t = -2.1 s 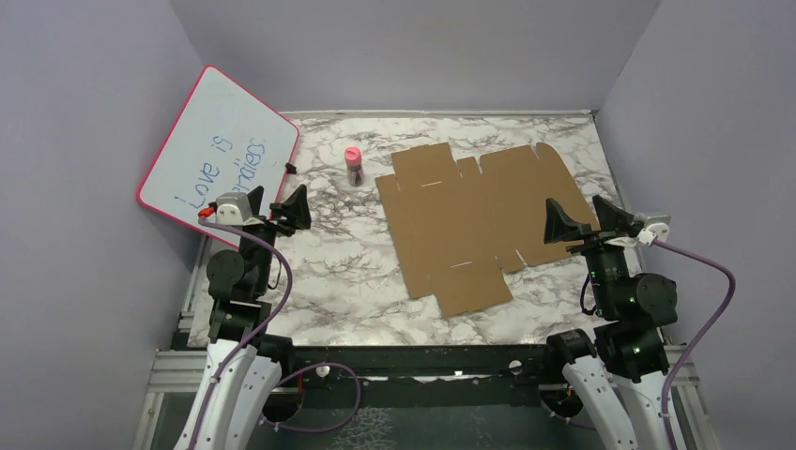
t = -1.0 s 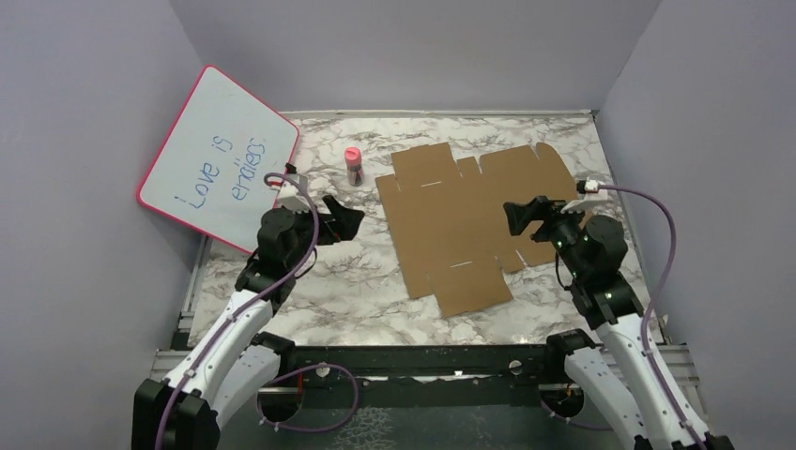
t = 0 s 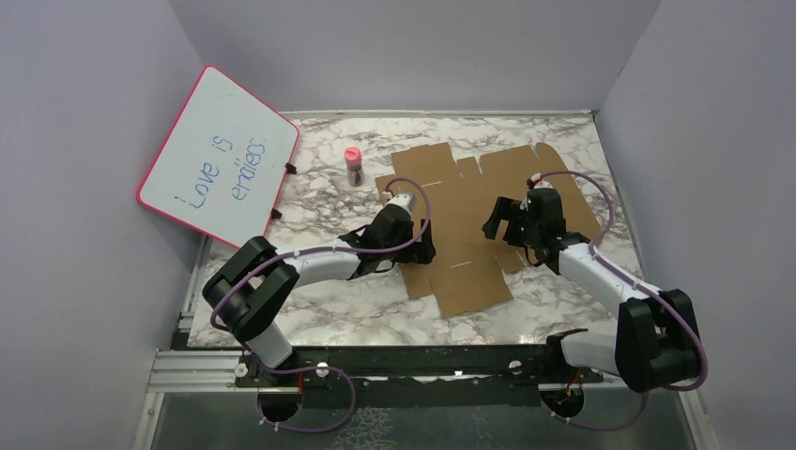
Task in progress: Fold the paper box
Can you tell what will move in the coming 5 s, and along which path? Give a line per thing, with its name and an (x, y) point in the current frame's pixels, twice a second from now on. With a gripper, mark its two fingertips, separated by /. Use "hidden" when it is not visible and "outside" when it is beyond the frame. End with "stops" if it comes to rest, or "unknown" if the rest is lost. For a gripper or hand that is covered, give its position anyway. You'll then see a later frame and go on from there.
robot's left gripper: (403, 248)/(434, 251) (402, 237)/(434, 242) (401, 206)/(432, 210) (401, 182)/(432, 185) (391, 228)/(423, 232) (394, 224)/(425, 227) (400, 191)/(431, 195) (388, 184)/(420, 183) (351, 247)/(376, 231) (369, 249)/(381, 237) (378, 239)/(378, 239)
robot's right gripper: (487, 227)/(517, 234) (485, 242)/(516, 251) (473, 251)/(501, 260) (461, 236)/(489, 242) (488, 234)/(521, 244) (481, 254)/(514, 262) (455, 262)/(481, 268) (450, 218)/(478, 218) (470, 186)/(498, 190) (488, 164)/(514, 171) (503, 154)/(525, 163)

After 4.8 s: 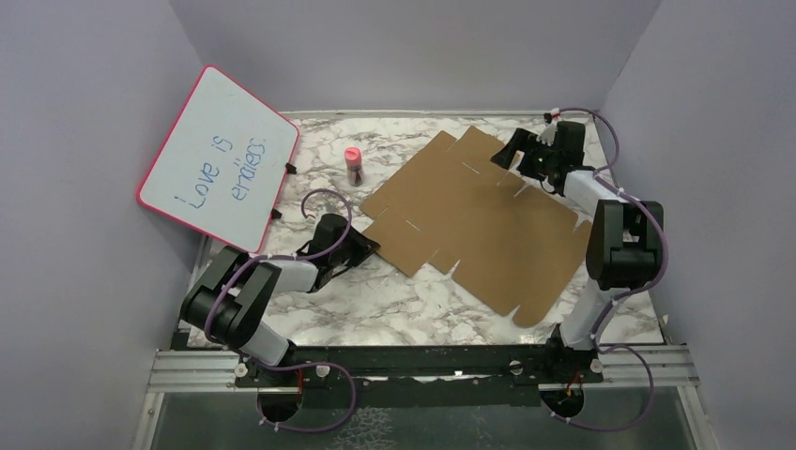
flat brown cardboard box blank: (478, 223) (481, 229) (480, 232) (470, 236) (457, 248) (448, 254) (449, 255) (449, 255) (449, 255) (453, 259) (454, 260)
robot's left gripper: (375, 246)/(378, 243) (378, 235)/(378, 235) (378, 232)/(378, 232) (368, 211)/(368, 211) (365, 196)/(365, 196) (360, 203)/(366, 202) (352, 202)/(370, 197) (368, 183)/(392, 180) (376, 178)/(401, 175) (382, 167)/(407, 164) (384, 165)/(409, 162)
robot's right gripper: (494, 159)/(518, 168) (514, 148)/(535, 157) (516, 157)/(527, 162) (524, 169)/(524, 169) (526, 195)/(526, 195) (530, 208)/(530, 208) (541, 204)/(549, 212) (498, 175)/(515, 183) (477, 203)/(495, 212) (486, 215)/(509, 225) (477, 189)/(497, 198)

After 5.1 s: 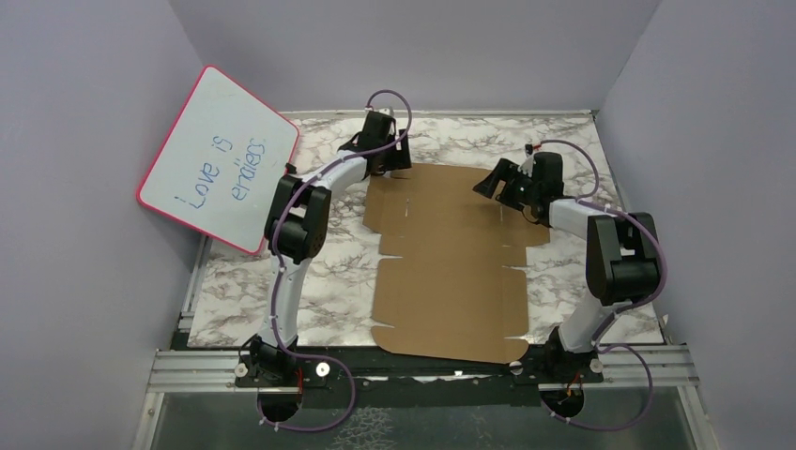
robot's left gripper: (383, 166)/(408, 163) (388, 168)/(412, 164) (392, 171)/(410, 167) (403, 163)/(415, 161) (389, 166)/(411, 162) (388, 171)/(407, 165) (400, 173)/(404, 172) (409, 173)/(409, 173) (404, 170)/(414, 171) (388, 175)/(414, 175) (373, 232)/(398, 228)
robot's right gripper: (476, 188)/(496, 197) (470, 193)/(489, 201) (464, 194)/(483, 202) (461, 194)/(479, 202) (459, 194)/(478, 202) (458, 194)/(477, 202) (458, 194)/(477, 202) (457, 194)/(476, 202) (456, 194)/(475, 201) (459, 201)/(479, 208) (449, 233)/(468, 238)

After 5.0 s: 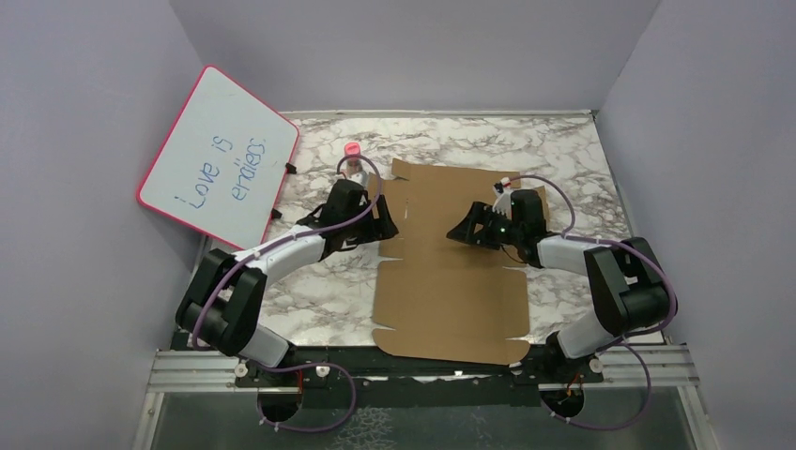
robot's left gripper: (372, 234)/(397, 230) (378, 241)/(398, 235) (382, 245)/(396, 241) (395, 243)/(398, 242) (406, 241)/(406, 241) (400, 237)/(402, 237) (384, 196)/(407, 198) (402, 188)/(427, 190) (407, 191)/(433, 195) (407, 198)/(433, 202) (407, 198)/(433, 202)
robot's right gripper: (448, 234)/(467, 239) (442, 237)/(460, 241) (438, 237)/(457, 240) (437, 237)/(456, 240) (435, 237)/(455, 240) (435, 234)/(457, 236) (455, 188)/(483, 189) (514, 156)/(540, 168) (517, 159)/(537, 172) (510, 171)/(523, 181) (514, 175)/(517, 177)

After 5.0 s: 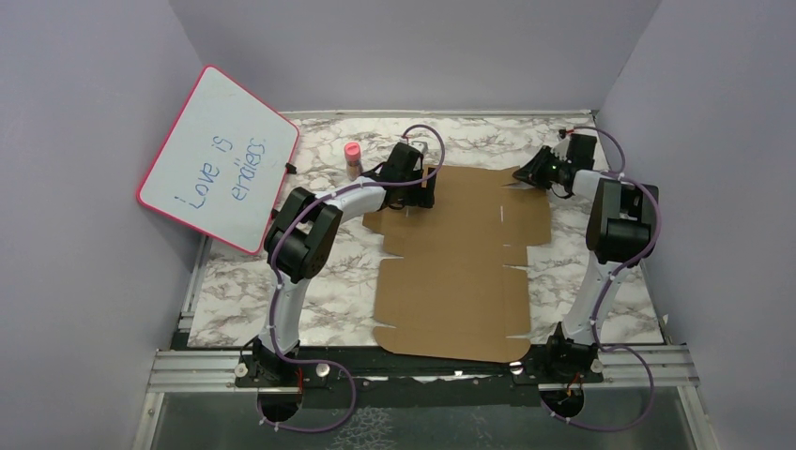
robot's left gripper: (407, 198)/(433, 202) (408, 198)/(433, 201) (409, 198)/(434, 201) (407, 194)/(433, 196) (407, 213)/(433, 216) (407, 218)/(433, 222) stops
robot's right gripper: (514, 175)/(516, 177) (506, 170)/(507, 170) (500, 163)/(508, 164) (512, 172)/(533, 179) (512, 223)/(536, 235) (513, 235)/(537, 249) (509, 238)/(527, 248) (511, 228)/(515, 230) (507, 231)/(521, 236) (506, 240)/(525, 248) (504, 240)/(521, 248)

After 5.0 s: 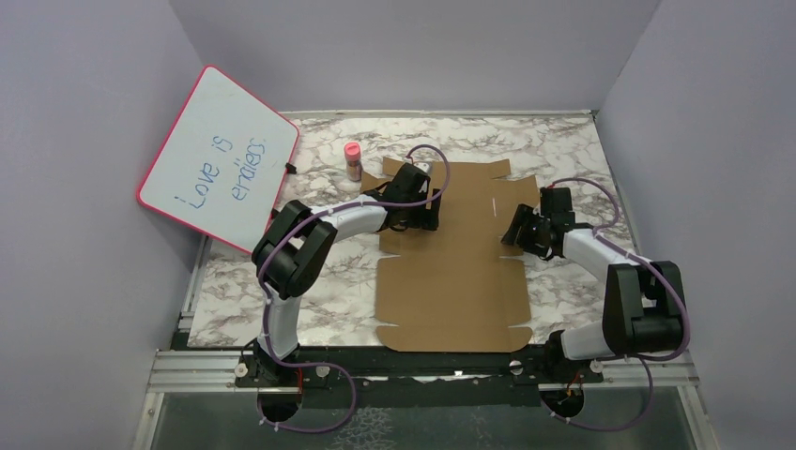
flat brown cardboard box blank: (451, 254) (448, 252) (448, 252) (448, 252) (448, 252) (449, 252) (446, 250) (438, 244) (435, 239) (432, 242) (428, 247)
robot's left gripper: (411, 220)/(437, 225) (413, 219)/(439, 223) (413, 219)/(439, 223) (384, 194)/(414, 195) (339, 195)/(368, 190) (358, 198)/(369, 196) (369, 195)/(369, 195) (367, 179)/(367, 179) stops
robot's right gripper: (504, 240)/(522, 248) (507, 237)/(510, 238) (495, 236)/(497, 236) (489, 205)/(508, 207) (453, 185)/(479, 184) (440, 169)/(464, 164) (435, 159)/(457, 145) (446, 155)/(461, 135) (451, 161)/(460, 142) (451, 161)/(454, 150) (453, 165)/(453, 165)

